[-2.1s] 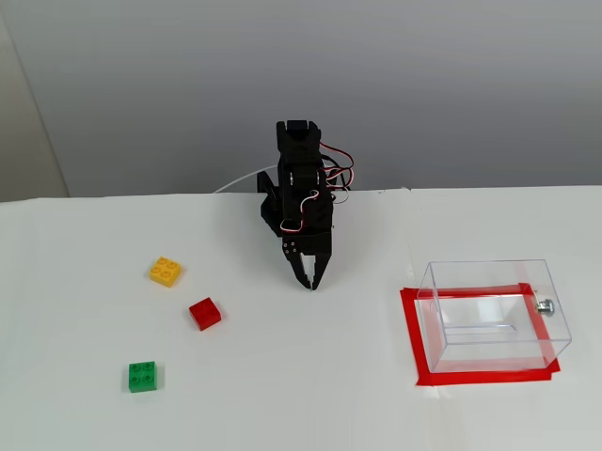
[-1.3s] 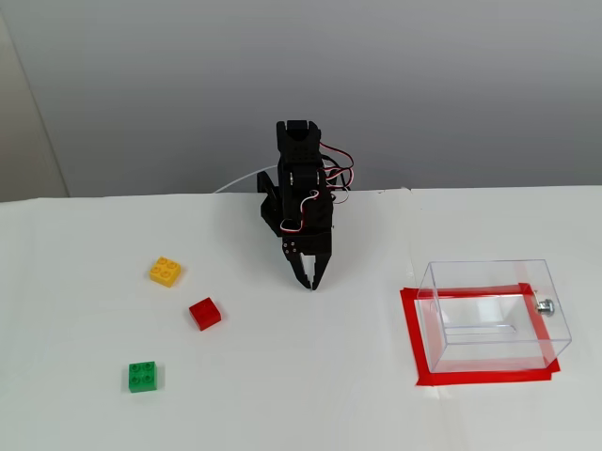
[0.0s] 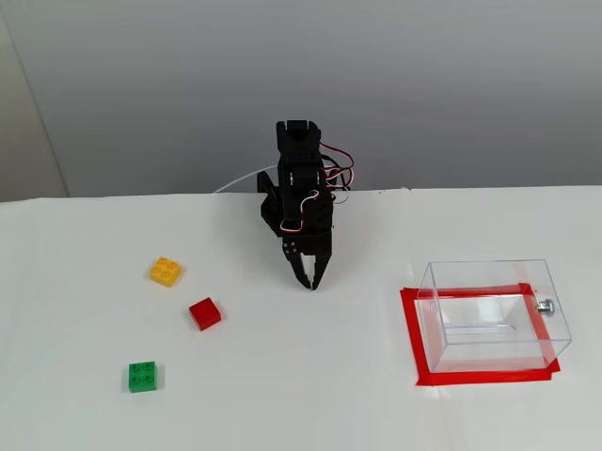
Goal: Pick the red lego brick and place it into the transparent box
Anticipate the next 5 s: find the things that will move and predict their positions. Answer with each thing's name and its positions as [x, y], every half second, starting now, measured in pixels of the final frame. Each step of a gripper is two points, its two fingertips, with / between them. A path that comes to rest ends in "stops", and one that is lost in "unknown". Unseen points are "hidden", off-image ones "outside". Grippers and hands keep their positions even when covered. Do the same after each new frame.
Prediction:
gripper: [311, 291]/[311, 291] [311, 290]/[311, 290] [304, 281]/[304, 281] [266, 288]/[266, 288] [239, 302]/[239, 302] [221, 302]/[221, 302] [214, 300]/[214, 300] [214, 304]/[197, 285] [220, 314]/[200, 295] [216, 318]/[196, 299] [217, 321]/[198, 302]

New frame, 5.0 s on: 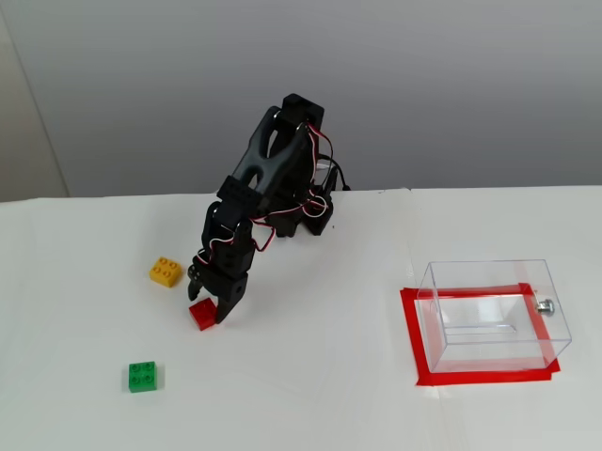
red lego brick: [204, 314] [203, 314] [204, 316] [195, 312] [208, 306] [273, 302] [339, 299] [415, 278] [457, 263] [481, 278] [497, 289]
gripper: [217, 321]/[198, 302] [217, 321]/[198, 302] [217, 321]/[205, 309] [207, 322]/[196, 311] [198, 303]/[185, 292] [230, 293]/[211, 284] [334, 302]/[311, 304] [422, 271]/[406, 282] [457, 250]/[448, 263] [478, 262]/[472, 276] [492, 275]/[487, 289]

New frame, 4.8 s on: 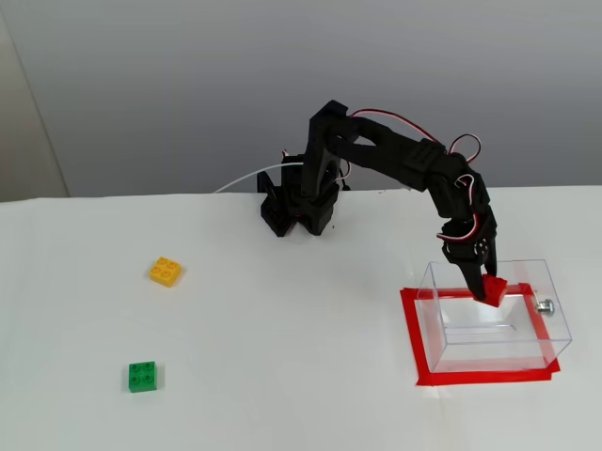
red lego brick: [491, 290] [506, 287] [496, 298] [487, 309] [481, 316] stops
gripper: [487, 272]/[481, 286] [501, 268]/[496, 282] [501, 268]/[496, 283] [500, 267]/[490, 299] [501, 267]/[499, 272] [502, 264]/[502, 264] [467, 243]/[467, 243] [393, 228]/[393, 228] [335, 241]/[335, 241] [322, 259]/[322, 259] [317, 291]/[317, 291]

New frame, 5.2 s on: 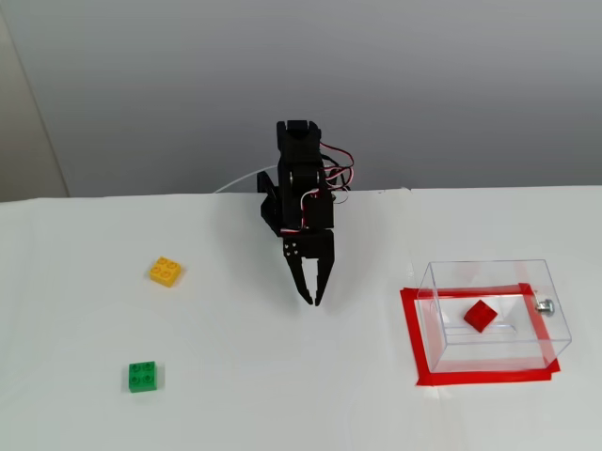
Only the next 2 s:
gripper: [314, 305]/[314, 305] [314, 311]/[314, 311] [312, 295]/[312, 295] stops

